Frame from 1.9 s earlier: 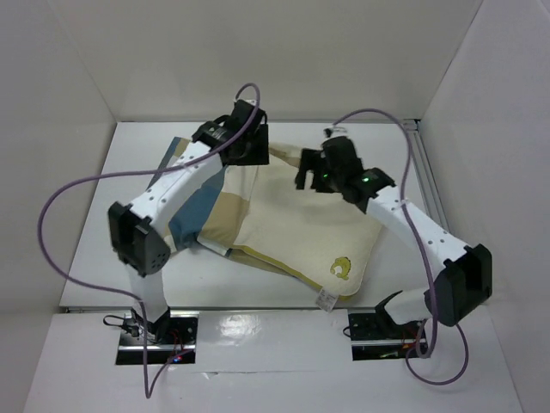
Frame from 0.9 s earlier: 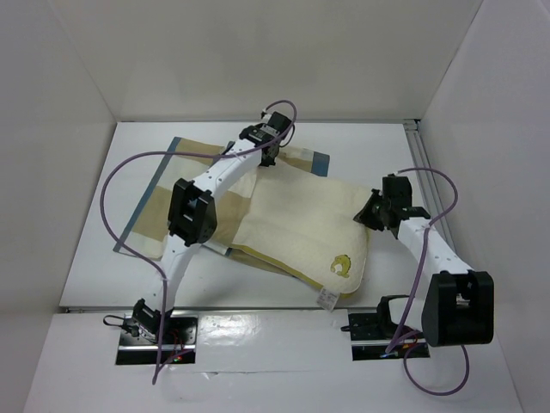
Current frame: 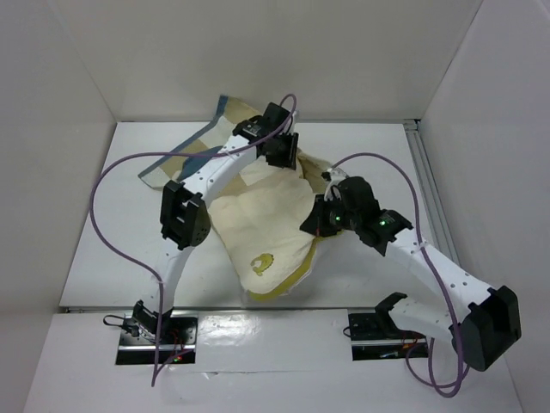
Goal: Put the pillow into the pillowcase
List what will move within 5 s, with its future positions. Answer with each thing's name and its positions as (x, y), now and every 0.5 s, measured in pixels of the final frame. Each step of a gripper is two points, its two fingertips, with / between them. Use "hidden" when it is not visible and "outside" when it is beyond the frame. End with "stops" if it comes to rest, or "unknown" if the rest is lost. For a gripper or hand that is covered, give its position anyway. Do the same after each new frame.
cream pillow with yellow trim: (265, 224) (260, 231) (267, 234) (246, 241) (225, 245) (226, 245) (228, 243) (236, 228) (224, 221) (232, 205) (222, 195)
blue and tan checked pillowcase: (227, 163) (229, 167) (222, 166) (216, 166) (215, 167) (215, 167) (216, 166) (246, 158) (267, 171) (277, 165) (286, 174)
robot's left gripper: (287, 167)/(296, 168) (268, 166)/(287, 168) (262, 181)/(283, 185) (244, 198)/(267, 201) (239, 204)/(266, 207) (246, 213)/(265, 215) (253, 205)/(253, 205) (253, 177)/(253, 177) (251, 182)/(251, 182) (249, 173)/(249, 173) (244, 148)/(244, 148)
robot's right gripper: (301, 227)/(301, 227) (288, 243)/(315, 237) (323, 194)/(337, 196) (300, 236)/(300, 236) (293, 196)/(319, 196) (292, 198)/(316, 194) (298, 199)/(298, 199) (277, 191)/(277, 191) (291, 224)/(291, 224) (284, 206)/(284, 206) (277, 212)/(277, 212)

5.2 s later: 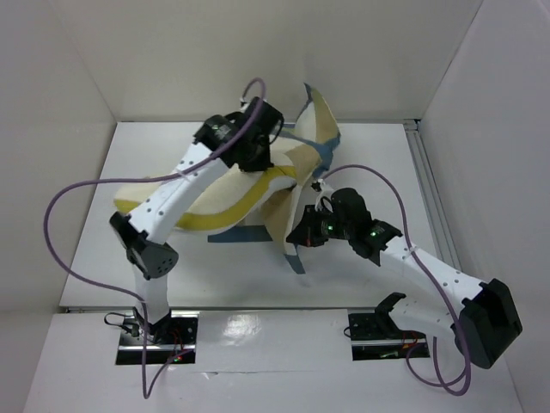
cream pillow with yellow trim: (215, 193) (259, 232) (257, 230) (256, 231) (309, 238) (310, 238) (317, 230) (317, 231) (317, 232) (312, 231) (296, 217)
blue and tan checked pillowcase: (289, 181) (305, 177) (305, 178) (305, 179) (272, 172) (268, 172) (262, 172) (260, 173) (259, 173) (254, 172) (234, 167)
robot's left gripper: (263, 166)/(263, 166) (290, 207)/(290, 207) (224, 168)/(252, 165) (207, 216)/(228, 210) (224, 225)/(249, 220) (191, 237)/(213, 224) (223, 253)/(244, 244) (241, 246)/(261, 241) (258, 238)/(262, 236) (257, 235)/(257, 235) (254, 211)/(254, 211)
robot's right gripper: (287, 238)/(287, 238) (306, 247)/(317, 249) (317, 194)/(341, 201) (303, 206)/(326, 211) (304, 171)/(331, 176) (245, 234)/(266, 221) (274, 194)/(274, 194) (271, 198)/(271, 198) (269, 200)/(269, 200) (264, 201)/(264, 201) (253, 164)/(253, 164)

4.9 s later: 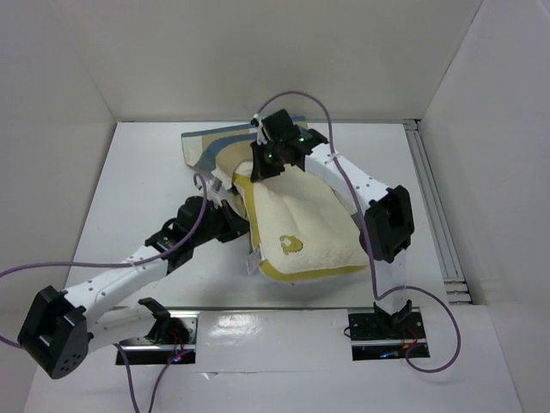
cream pillow with yellow trim: (300, 220) (274, 201) (271, 217) (277, 234) (280, 234) (280, 234) (280, 234) (280, 234) (274, 231) (262, 235) (242, 230)
blue and tan checked pillowcase: (244, 167) (182, 171) (180, 189) (189, 194) (189, 194) (189, 194) (189, 194) (189, 194) (196, 194) (209, 183) (203, 175)
robot's left gripper: (254, 225)/(254, 225) (246, 247)/(246, 247) (239, 253)/(239, 253) (200, 226)/(221, 222) (207, 216)/(233, 215) (207, 208)/(231, 211) (208, 203)/(223, 204) (215, 204)/(215, 204) (235, 204)/(235, 204) (254, 191)/(254, 191) (232, 185)/(260, 188)
robot's right gripper: (253, 178)/(253, 178) (227, 206)/(227, 206) (224, 189)/(224, 189) (227, 230)/(246, 223) (322, 207)/(347, 216) (331, 229)/(353, 245) (331, 231)/(352, 247) (327, 233)/(348, 249) (318, 237)/(318, 237) (300, 242)/(301, 242) (252, 264)/(275, 258)

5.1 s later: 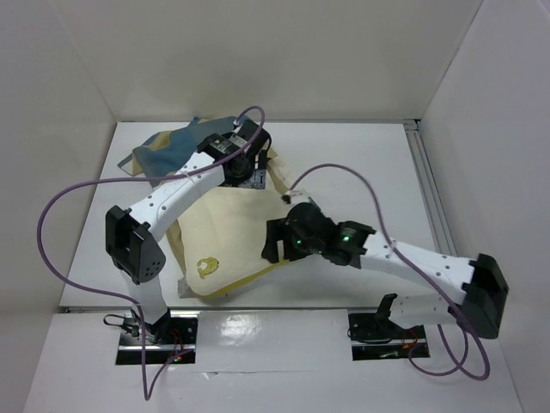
cream pillow with yellow trim: (237, 229) (230, 228) (215, 226) (212, 226) (207, 226) (204, 218) (200, 210) (193, 224) (216, 233) (227, 232) (236, 231)
blue and tan checked pillowcase: (201, 174) (204, 173) (211, 170) (211, 170) (211, 169) (227, 170) (249, 175) (229, 175) (242, 185) (244, 182) (246, 179)
robot's left gripper: (229, 185)/(256, 186) (231, 189)/(258, 189) (234, 206)/(262, 207) (241, 214)/(241, 214) (234, 202)/(234, 202) (226, 188)/(226, 188) (220, 179)/(220, 179) (218, 179)/(218, 179) (245, 202)/(245, 202) (262, 198)/(262, 198) (230, 182)/(258, 175)
robot's right gripper: (263, 253)/(286, 248) (308, 220)/(309, 220) (294, 208)/(315, 212) (284, 218)/(308, 220) (275, 211)/(280, 211) (245, 206)/(245, 206) (253, 226)/(253, 226) (237, 233)/(237, 233) (272, 255)/(272, 255) (289, 267)/(291, 266) (286, 221)/(314, 220)

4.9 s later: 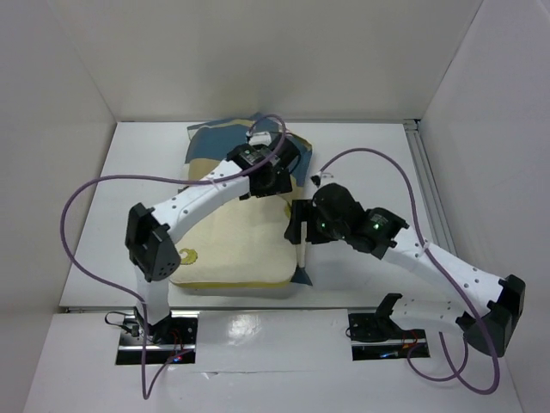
cream pillow with yellow trim: (235, 231) (237, 233) (262, 232) (281, 229) (281, 227) (281, 224) (278, 227) (272, 233) (270, 207) (263, 216) (269, 196)
blue and tan checked pillowcase: (246, 179) (246, 179) (238, 179) (232, 180) (232, 181) (232, 182) (231, 182) (229, 181) (219, 174) (205, 184) (214, 179)
robot's left gripper: (249, 194)/(278, 188) (171, 225)/(196, 211) (222, 243)/(245, 234) (187, 259)/(207, 242) (202, 268)/(223, 253) (214, 265)/(234, 254) (225, 254)/(225, 254) (223, 258)/(223, 258) (228, 238)/(228, 238) (234, 252)/(234, 252) (243, 242)/(243, 242)
robot's right gripper: (286, 234)/(311, 232) (265, 235)/(292, 231) (286, 202)/(314, 202) (233, 244)/(257, 227) (251, 222)/(251, 222) (251, 216)/(251, 216) (244, 224)/(257, 217) (222, 239)/(244, 223) (234, 190)/(234, 190) (231, 211)/(231, 211) (239, 170)/(239, 170)

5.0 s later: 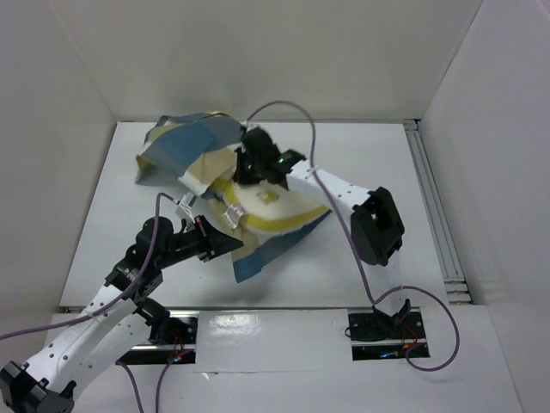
cream pillow with yellow trim: (270, 194) (268, 212) (270, 221) (270, 221) (268, 219) (267, 218) (269, 213) (272, 214) (283, 198) (285, 223) (287, 238)
blue and tan checked pillowcase: (215, 179) (207, 190) (201, 200) (201, 200) (217, 190) (234, 179) (228, 187) (228, 189) (245, 204) (212, 202) (204, 238)
robot's left gripper: (242, 243)/(242, 243) (219, 227)/(237, 223) (221, 195)/(246, 197) (217, 194)/(234, 201) (231, 196)/(231, 196) (272, 165)/(272, 165) (253, 191)/(253, 191) (251, 193)/(251, 193) (269, 183)/(269, 183) (287, 217)/(287, 217) (279, 221)/(279, 221)
robot's right gripper: (236, 180)/(236, 180) (246, 207)/(270, 203) (309, 226)/(332, 236) (299, 225)/(320, 237) (293, 232)/(295, 232) (290, 188)/(290, 188) (293, 219)/(294, 219) (295, 195)/(296, 196) (294, 190)/(295, 190) (292, 215)/(293, 215) (295, 223)/(295, 223)

